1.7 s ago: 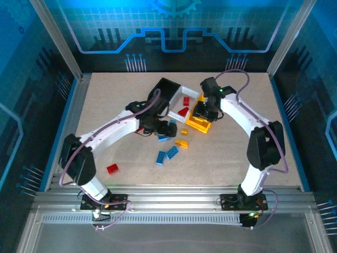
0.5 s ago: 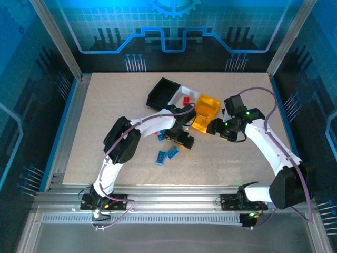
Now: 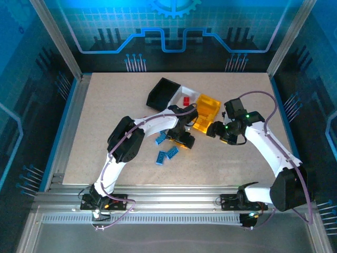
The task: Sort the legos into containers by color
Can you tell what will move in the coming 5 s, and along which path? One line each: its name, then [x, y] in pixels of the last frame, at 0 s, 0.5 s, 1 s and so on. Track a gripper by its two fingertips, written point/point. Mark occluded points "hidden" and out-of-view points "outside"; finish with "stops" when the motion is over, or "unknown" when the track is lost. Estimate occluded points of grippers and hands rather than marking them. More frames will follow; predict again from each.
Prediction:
curved yellow lego brick: [180, 144] [186, 128] [192, 112] [202, 109] [207, 109] stops
small yellow lego brick: hidden hidden [184, 132] [184, 132] [184, 132] hidden hidden [184, 132] [183, 131] [188, 130] [200, 110]
robot's left gripper: [174, 141]/[187, 147] [175, 142]/[186, 146] [185, 115]/[197, 114] [197, 111]/[210, 105] [178, 118]/[193, 119] [176, 131]/[188, 135] [179, 130]/[191, 134] [179, 131]/[188, 134] [180, 132]/[186, 133] [185, 130]/[191, 130] [196, 110]/[202, 109]
robot's right gripper: [209, 135]/[221, 140] [211, 136]/[222, 141] [218, 145]/[229, 152] [219, 146]/[230, 152] [216, 145]/[227, 152] [215, 147]/[225, 153] [215, 149]/[226, 155] [216, 150]/[226, 156] stops

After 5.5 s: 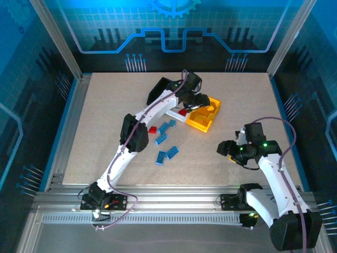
red lego brick: hidden [112, 169] [112, 169] [112, 169] [112, 169] [116, 165] [123, 158] [137, 149] stops
robot's left gripper: [196, 110]/[207, 106] [172, 116]/[186, 115] [122, 154]/[140, 145] [110, 171]/[125, 157] [106, 174]/[120, 160] [110, 171]/[121, 161] [114, 166]/[122, 160] [134, 147]/[144, 142] [143, 141]/[153, 136] [149, 138]/[160, 134] [130, 147]/[145, 143]
robot's right gripper: [218, 151]/[228, 157] [214, 150]/[224, 157] [207, 150]/[217, 155] [208, 151]/[218, 156] [208, 152]/[219, 157] [210, 152]/[220, 157] [211, 152]/[221, 158] [212, 150]/[223, 155] [217, 150]/[227, 156] stops

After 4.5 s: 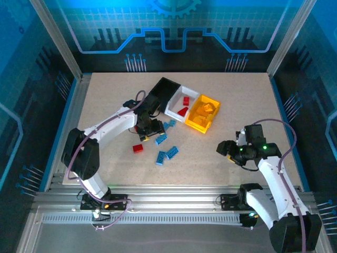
red lego brick: [138, 149] [138, 149] [138, 149] [140, 148] [143, 140] [153, 125] [163, 117] [172, 112] [182, 107] [182, 106] [179, 105]
robot's left gripper: [149, 138]/[161, 134] [130, 148]/[145, 144] [132, 151]/[145, 148] [136, 151]/[145, 149] [138, 144]/[147, 141] [150, 125]/[158, 123] [164, 114]/[172, 111] [177, 107]/[185, 104] [179, 108]/[187, 104] [176, 108]/[188, 102] [154, 109]/[172, 104]

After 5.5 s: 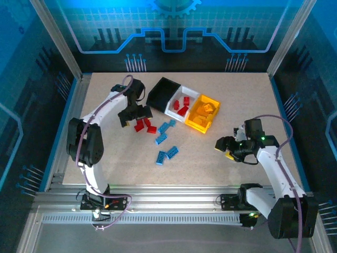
wide red lego brick: [139, 127] [139, 127] [139, 127] [138, 128] [138, 130] [142, 125] [152, 117] [162, 110] [172, 102] [177, 102] [180, 101]
robot's left gripper: [130, 125]/[147, 119] [132, 129]/[146, 124] [132, 130]/[145, 128] [134, 129]/[143, 127] [135, 131]/[143, 129] [139, 126]/[147, 123] [150, 117]/[158, 113] [163, 111]/[171, 107] [170, 104]/[177, 99] [177, 100]/[184, 96] [177, 104]/[185, 98]
robot's right gripper: [216, 147]/[225, 154] [215, 148]/[224, 154] [216, 149]/[225, 155] [215, 150]/[225, 156] [214, 152]/[223, 159] [214, 153]/[224, 160] [215, 154]/[225, 160] [216, 158]/[225, 165] stops

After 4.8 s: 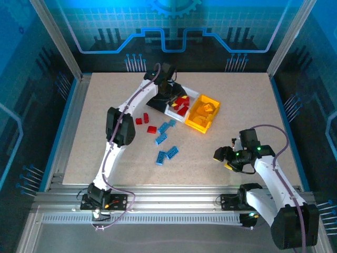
narrow red lego brick: [146, 118] [146, 118] [146, 118] [146, 118] [146, 118] [146, 118] [146, 118] [146, 118] [146, 118] [147, 115] [154, 108]
robot's left gripper: [177, 103]/[184, 98] [177, 103]/[186, 96] [175, 103]/[186, 96] [146, 109]/[163, 101] [139, 110]/[153, 107] [142, 113]/[153, 111] [142, 115]/[151, 113] [142, 117]/[150, 116] [144, 118]/[148, 118] [144, 119]/[148, 119] [150, 110]/[154, 109]

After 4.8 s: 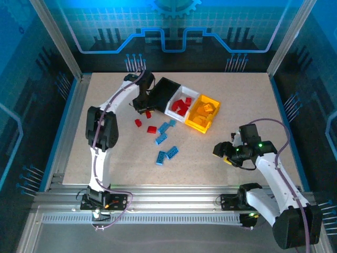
narrow red lego brick: [148, 113] [163, 100] [181, 102] [183, 103] [183, 105] stops
robot's left gripper: [146, 113]/[150, 112] [162, 99]/[166, 97] [179, 101]/[183, 99] [182, 101]/[186, 100] [180, 103]/[187, 99] [174, 103]/[185, 99] [140, 118]/[155, 114] [129, 128]/[142, 120] [129, 130]/[142, 122] [132, 130]/[144, 123] [136, 126]/[145, 120]

